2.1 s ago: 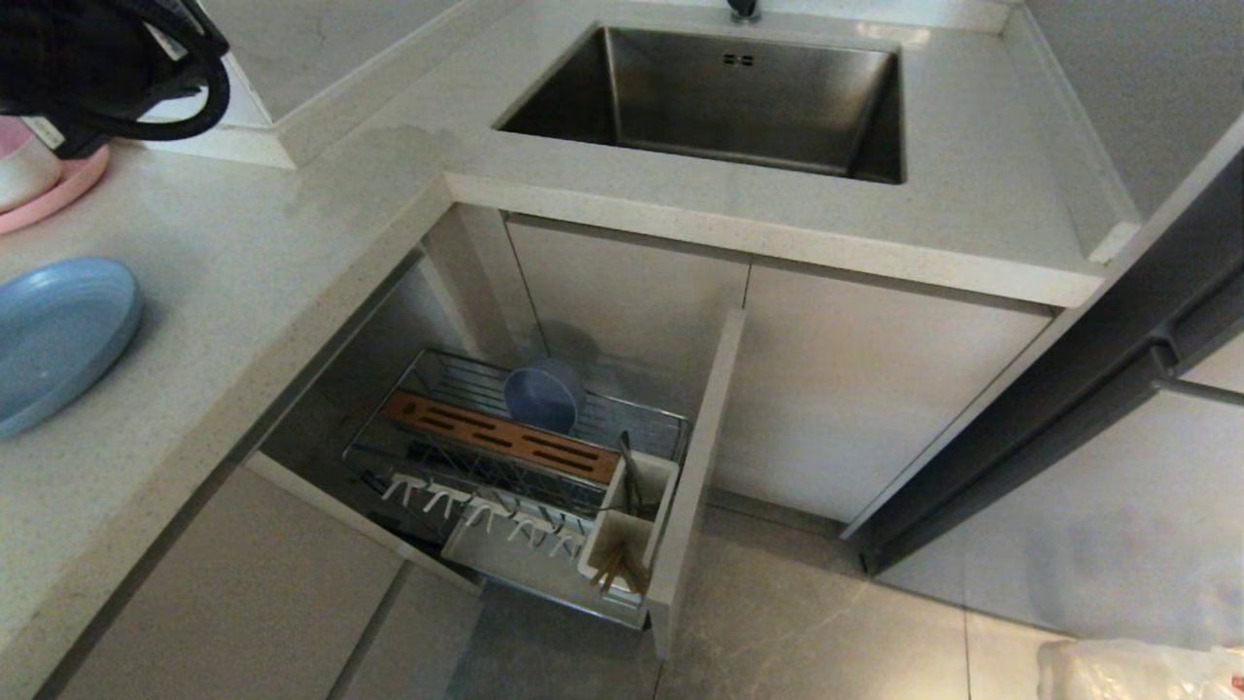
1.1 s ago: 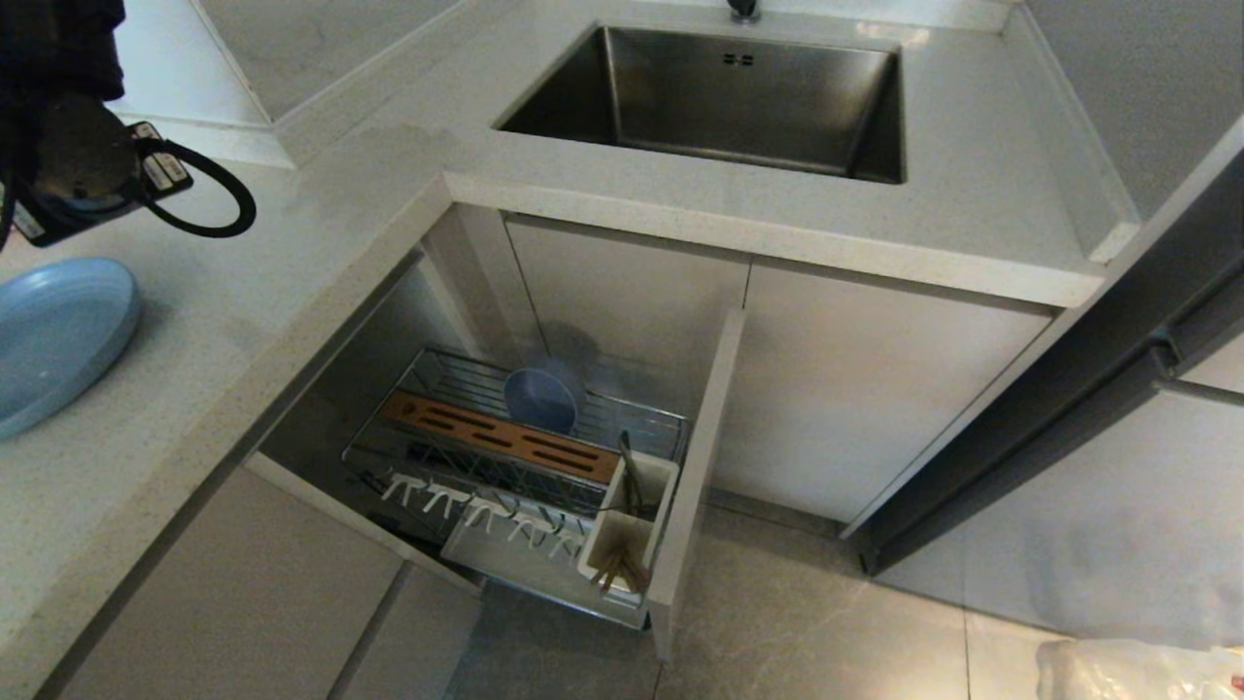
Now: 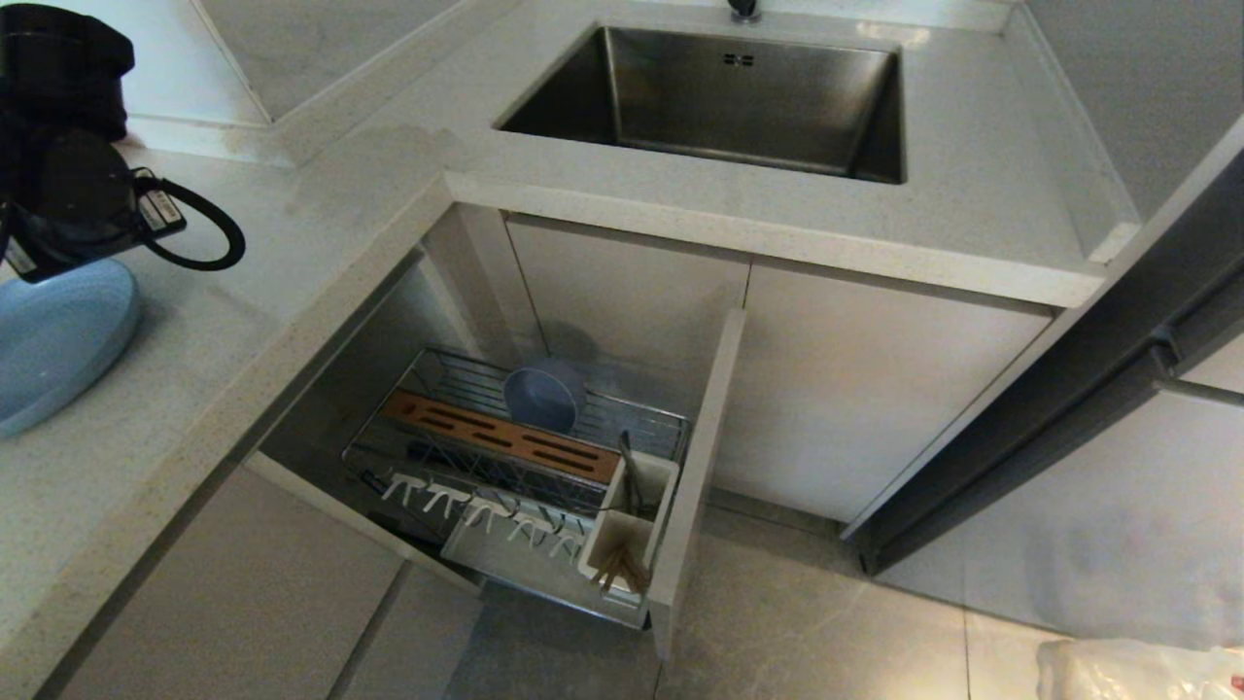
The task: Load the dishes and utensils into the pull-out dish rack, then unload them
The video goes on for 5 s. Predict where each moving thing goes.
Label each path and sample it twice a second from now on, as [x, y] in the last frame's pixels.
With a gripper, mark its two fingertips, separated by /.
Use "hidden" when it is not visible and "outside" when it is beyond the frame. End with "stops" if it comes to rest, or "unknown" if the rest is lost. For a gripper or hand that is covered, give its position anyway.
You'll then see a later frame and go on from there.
blue plate: [33, 346] [33, 346] [33, 346] [33, 346] [33, 346] [35, 346] [22, 324] [18, 332] [2, 295] [2, 244] [20, 188]
robot's left gripper: [36, 255]/[141, 225] [41, 278]/[163, 241] [46, 287]/[171, 242] [54, 294]/[178, 249] [56, 296]/[180, 251] [87, 285]/[152, 261] [117, 271]/[120, 270] [112, 263]/[115, 262] [33, 178]/[36, 177] [2, 94]/[5, 92] [44, 28]/[47, 26]

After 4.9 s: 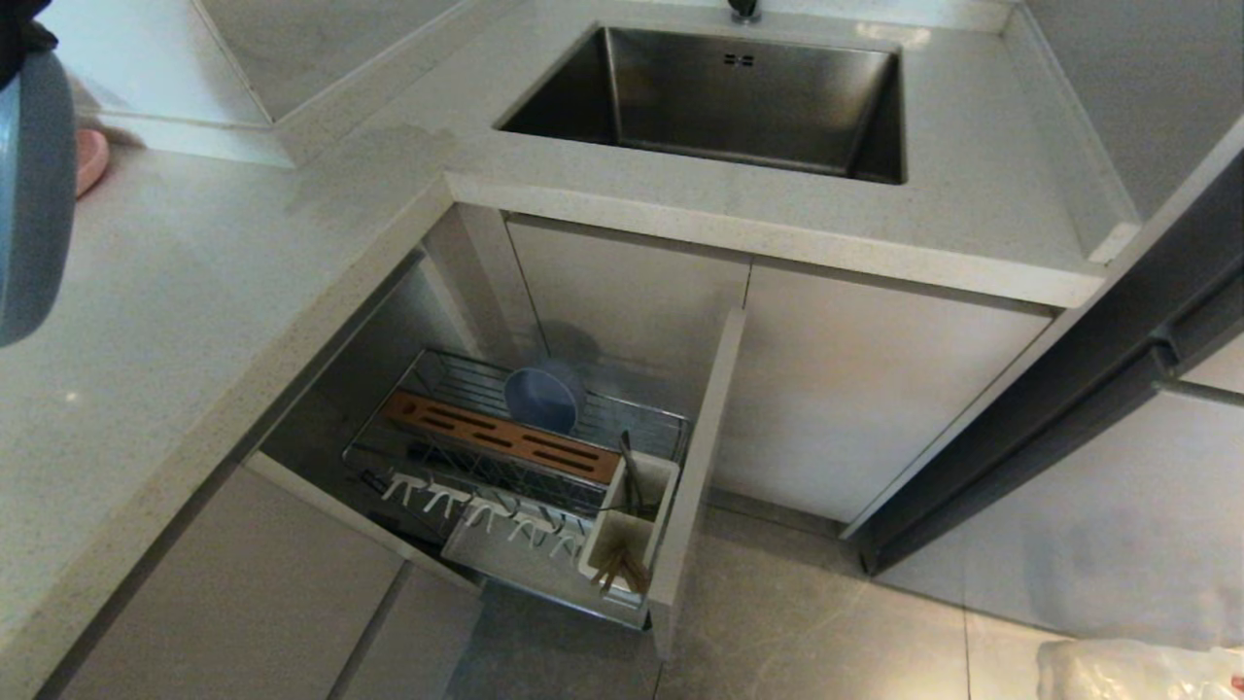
blue plate: [4, 198] [124, 129] [237, 140] [351, 214] [465, 288] [473, 334] [482, 379] [491, 423] [503, 432] [515, 442] [523, 436]
robot's left gripper: [35, 34]/[39, 32] outside outside [330, 19]/[331, 14] [433, 151]/[434, 148] [465, 262]/[466, 259] [458, 303]/[459, 301] [473, 333]/[474, 331] [489, 358]/[489, 356] [492, 362]/[493, 360] [499, 348]/[500, 346]

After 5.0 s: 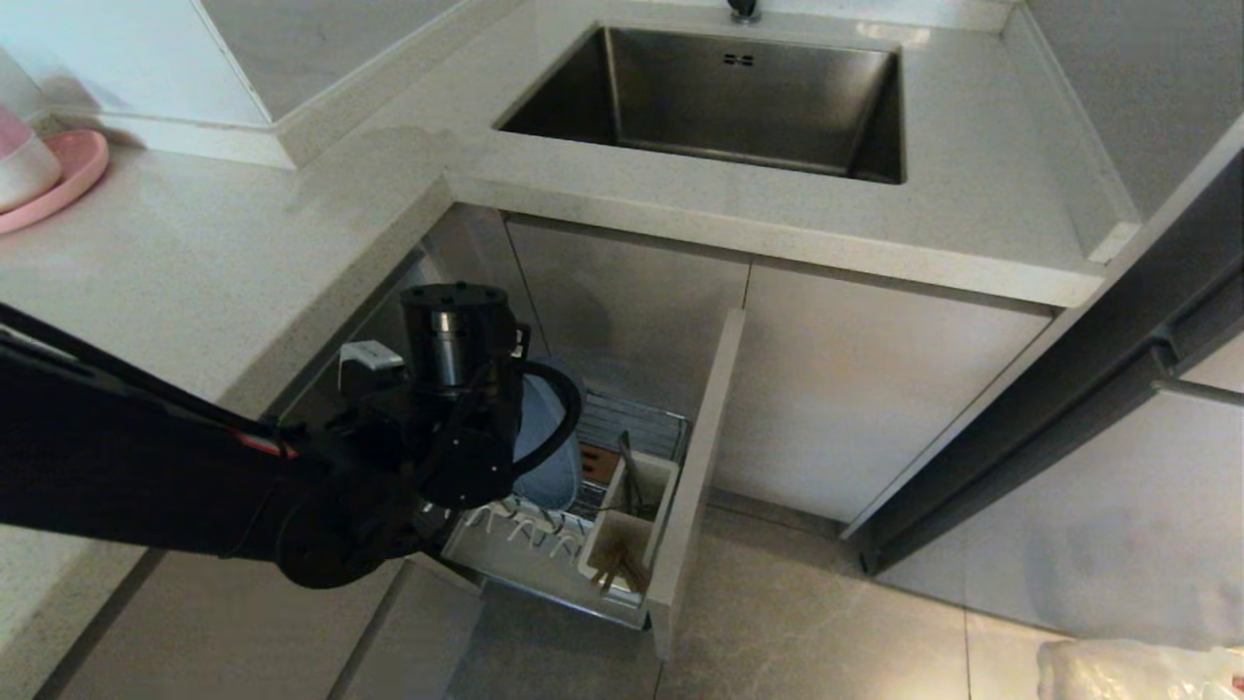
blue plate: [523, 436] [523, 430] [525, 435] [522, 438] [519, 441] [516, 444] [512, 455] [515, 469] stops
robot's left gripper: [499, 348]/[500, 346] [499, 344]/[499, 342] [499, 356]/[499, 354] [495, 367]/[496, 365] [498, 378]/[499, 376] [500, 389]/[500, 387] [504, 407]/[504, 405] [509, 416]/[509, 415] [504, 432]/[516, 396] [496, 432]/[518, 369] [483, 440]/[515, 364]

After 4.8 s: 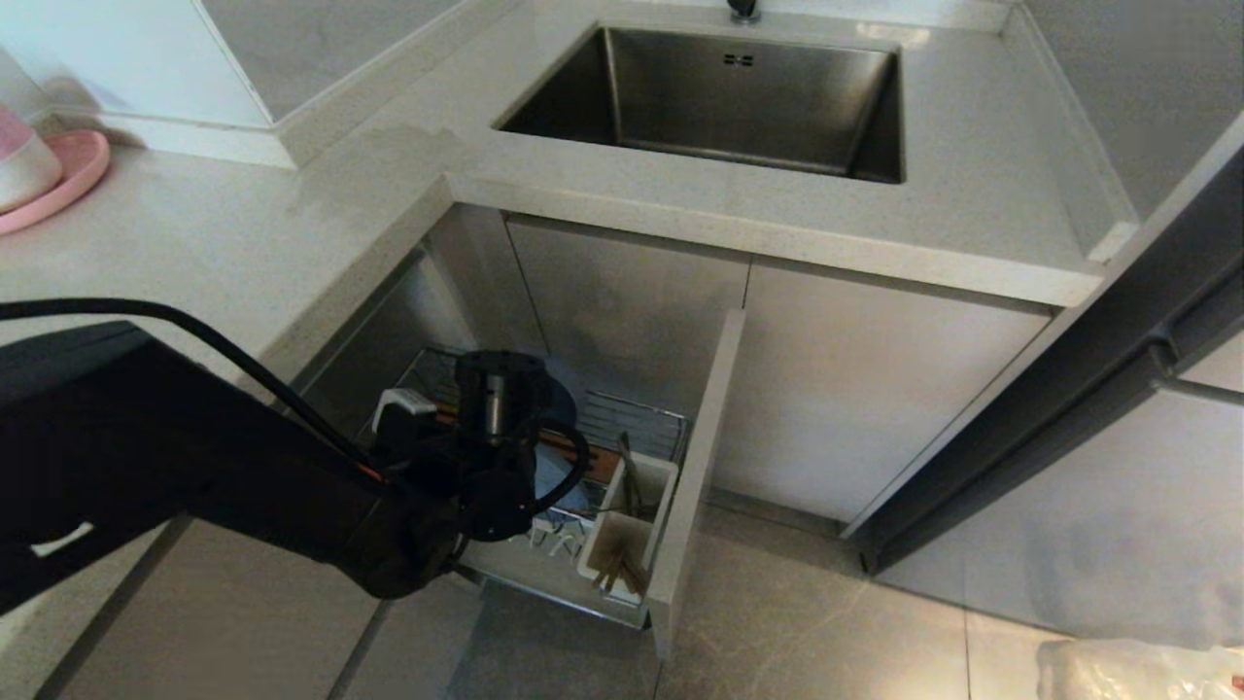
robot's left gripper: [490, 439]/[519, 367] [474, 430]/[505, 350] [484, 361]/[484, 359] [448, 278]/[449, 276] [273, 179]/[274, 176] outside outside outside outside outside outside

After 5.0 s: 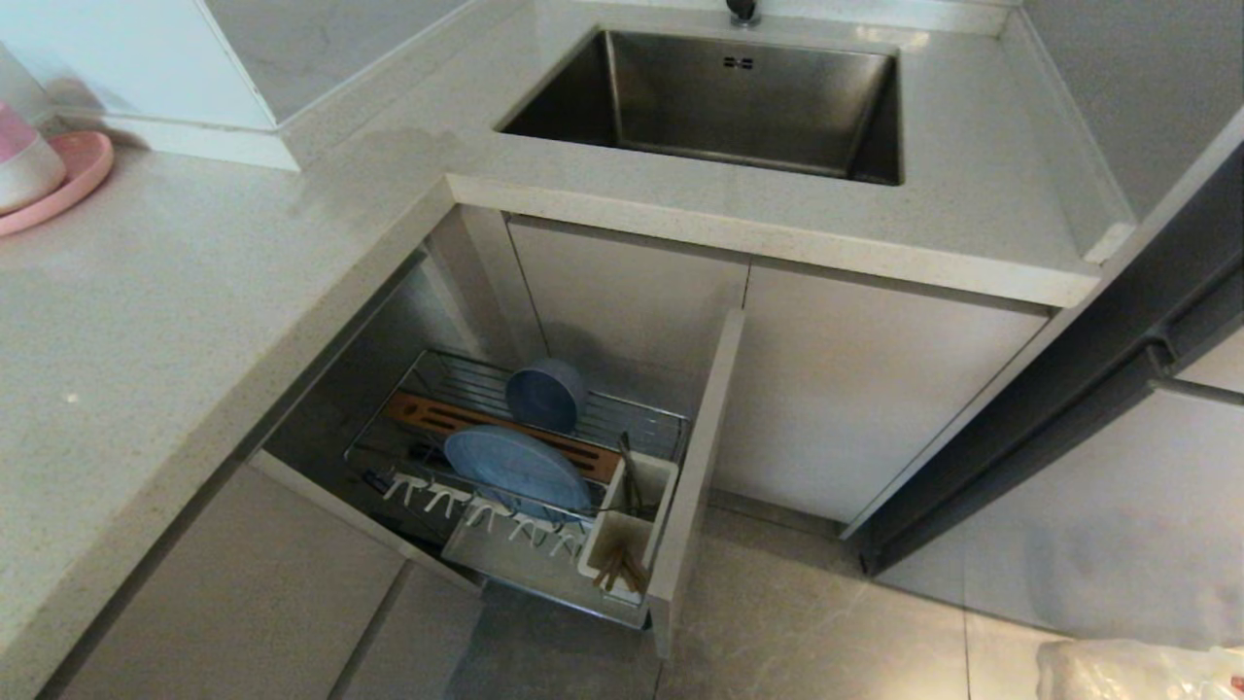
robot's left gripper: outside outside outside outside outside [223, 156]/[225, 153] [455, 379]/[457, 377] [486, 437]/[487, 436] [496, 449]/[498, 448] [501, 451]/[520, 438] [485, 454]/[541, 412]

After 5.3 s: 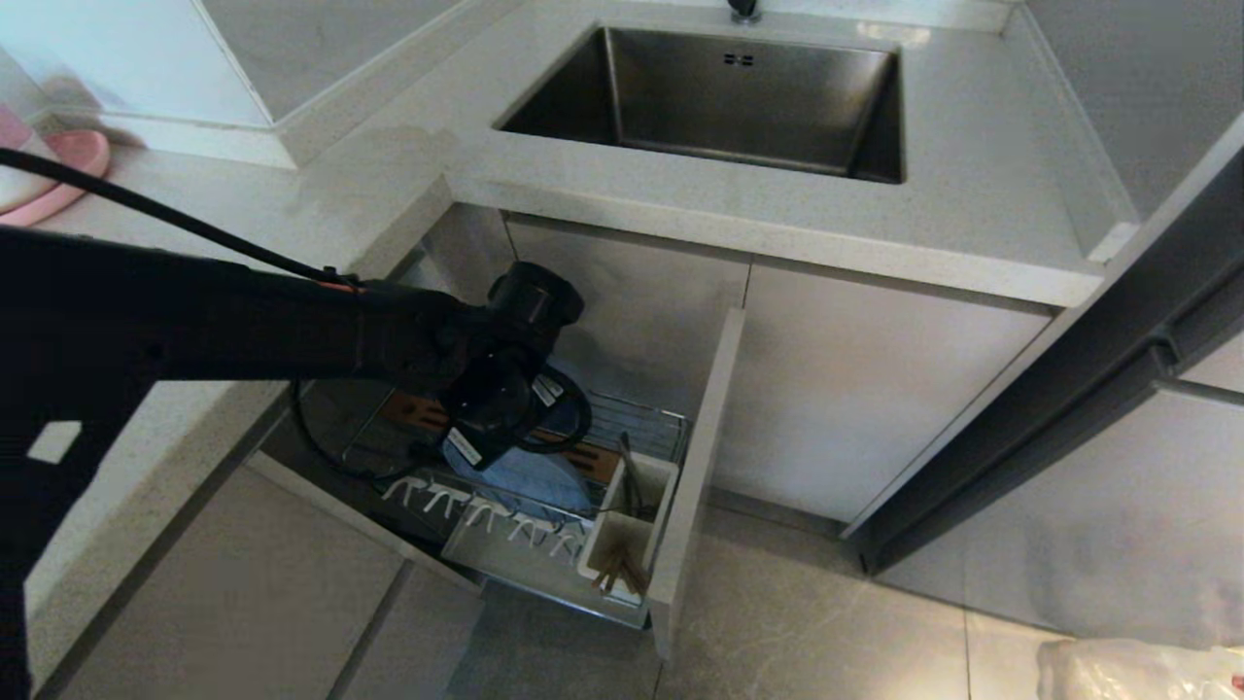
blue plate: [517, 474] [517, 474] [517, 474] [517, 473] [508, 461] [498, 432] [456, 368] [316, 269] [176, 170] [51, 95] hidden
robot's left gripper: [489, 449]/[551, 401] [492, 466]/[558, 415] [493, 471]/[560, 418] [507, 459]/[546, 430] [520, 441]/[533, 431] [517, 413]/[528, 404] [513, 366]/[524, 356] [512, 325]/[526, 312] [273, 154]/[288, 133] outside outside

